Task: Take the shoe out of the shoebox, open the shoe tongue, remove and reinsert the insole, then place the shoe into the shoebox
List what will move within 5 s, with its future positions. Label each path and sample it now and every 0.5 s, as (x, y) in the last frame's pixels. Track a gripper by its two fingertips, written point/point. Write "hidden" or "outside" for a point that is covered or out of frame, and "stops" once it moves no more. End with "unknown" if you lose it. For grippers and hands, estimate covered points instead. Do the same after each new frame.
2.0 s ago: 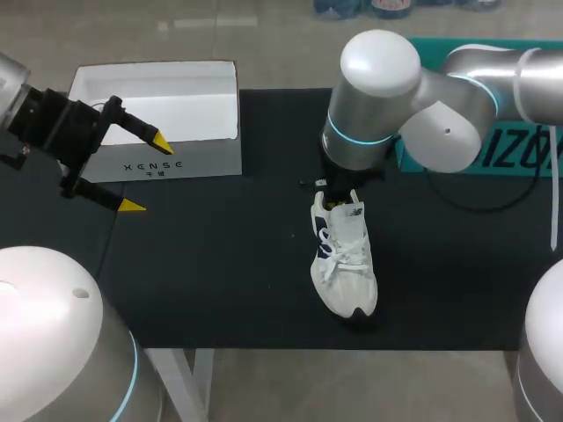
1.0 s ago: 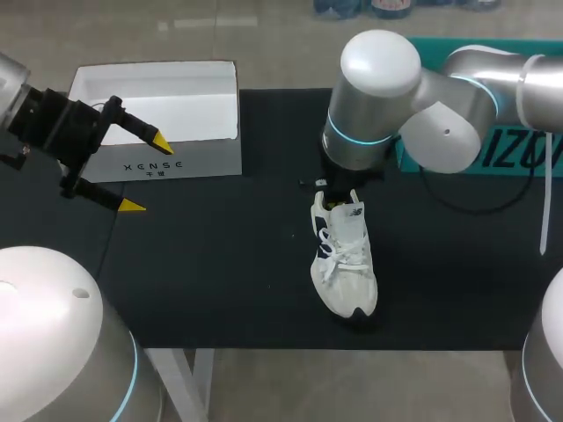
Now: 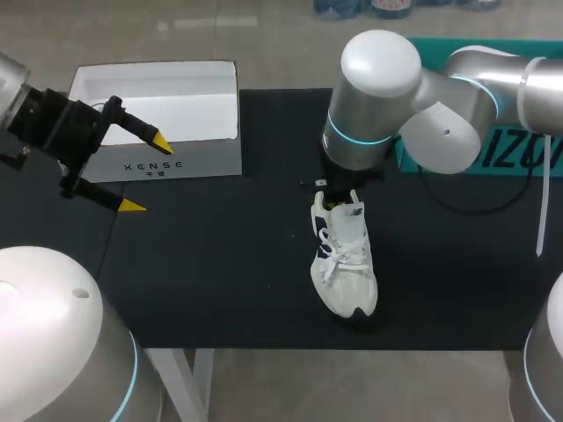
robot's right gripper: (332, 205)/(332, 205) (332, 187)/(332, 187) (344, 186)/(344, 186) (344, 186)/(344, 186) (341, 185)/(342, 185) (328, 140)/(328, 140) (338, 145)/(338, 145) (348, 160)/(348, 160) (348, 178)/(348, 178) (341, 192)/(341, 192) (335, 208)/(335, 208)

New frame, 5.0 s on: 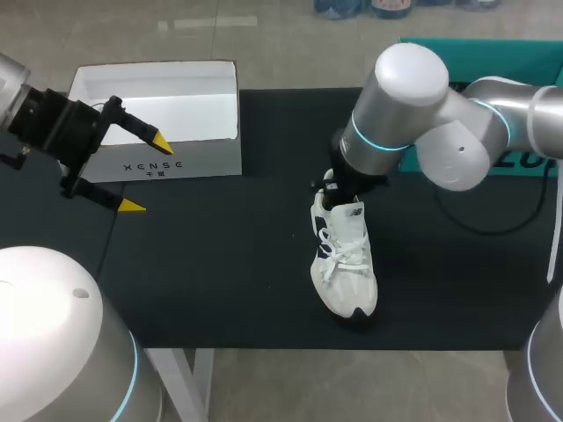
robot's right gripper: (334, 209)/(334, 209) (327, 209)/(327, 209) (340, 205)/(340, 205) (337, 215)/(337, 215) (339, 205)/(339, 205) (343, 204)/(343, 204) (343, 213)/(343, 213) (347, 208)/(347, 208) (349, 208)/(349, 208) (333, 213)/(333, 213) (335, 213)/(335, 213)

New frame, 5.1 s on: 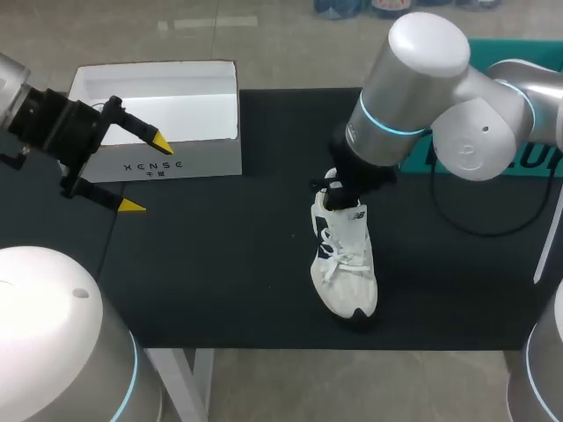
robot's right gripper: (336, 214)/(336, 214) (334, 213)/(334, 213) (339, 213)/(339, 213) (330, 216)/(347, 214) (325, 212)/(345, 210) (318, 196)/(350, 193) (344, 198)/(361, 195) (361, 220)/(361, 220) (353, 229)/(353, 229) (350, 228)/(350, 228) (361, 231)/(361, 231)

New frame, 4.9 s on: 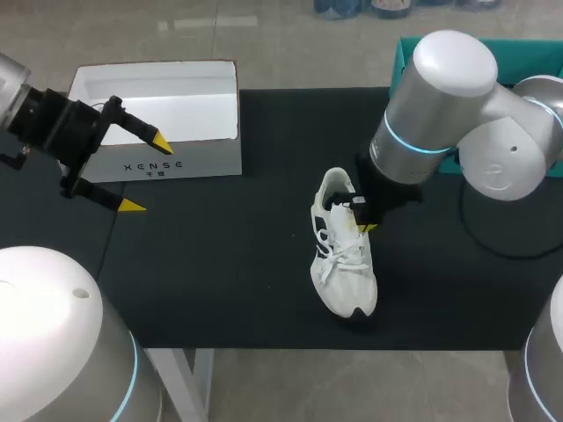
robot's right gripper: (360, 229)/(360, 229) (349, 240)/(349, 240) (342, 233)/(342, 233) (340, 232)/(341, 232) (342, 224)/(342, 224) (339, 204)/(339, 204) (319, 194)/(329, 188) (335, 178)/(372, 179) (331, 179)/(372, 183) (328, 176)/(370, 178) (329, 177)/(372, 177)

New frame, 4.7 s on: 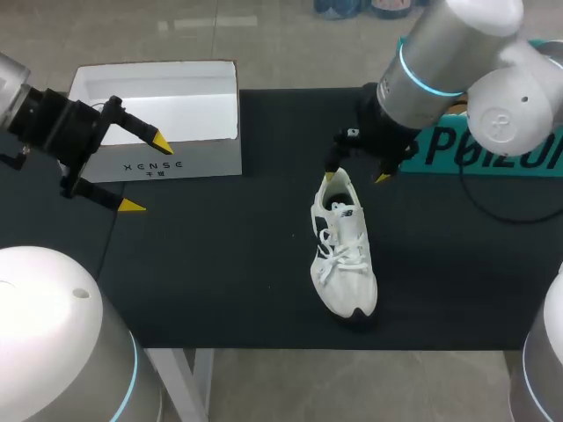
white sneaker: (344, 245) (344, 245) (344, 245) (344, 245) (344, 245) (344, 245) (344, 245) (344, 245) (344, 245) (351, 242) (362, 238)
robot's right gripper: (328, 177)/(370, 179) (336, 176)/(377, 167) (338, 181)/(365, 157) (352, 189)/(362, 153) (352, 187)/(349, 148) (347, 189)/(340, 151) (343, 191)/(337, 155) (340, 196)/(335, 161) (341, 194)/(336, 160) (341, 186)/(339, 171) (338, 179)/(338, 176)

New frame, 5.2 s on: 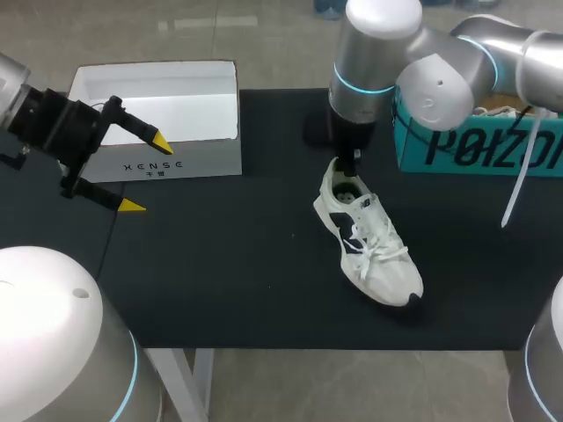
white sneaker: (367, 236) (362, 192) (375, 159) (379, 148) (373, 135) (400, 98) (417, 77) (432, 58) (447, 39) (466, 44) (478, 57)
robot's right gripper: (340, 172)/(340, 169) (347, 115)/(347, 112) (380, 78)/(381, 75) (381, 79)/(382, 75) (392, 64)/(394, 61) (442, 37)/(445, 35) (463, 34)/(467, 33) (474, 24)/(478, 23) (513, 5)/(517, 5) (544, 18)/(548, 18) (550, 41)/(554, 42)

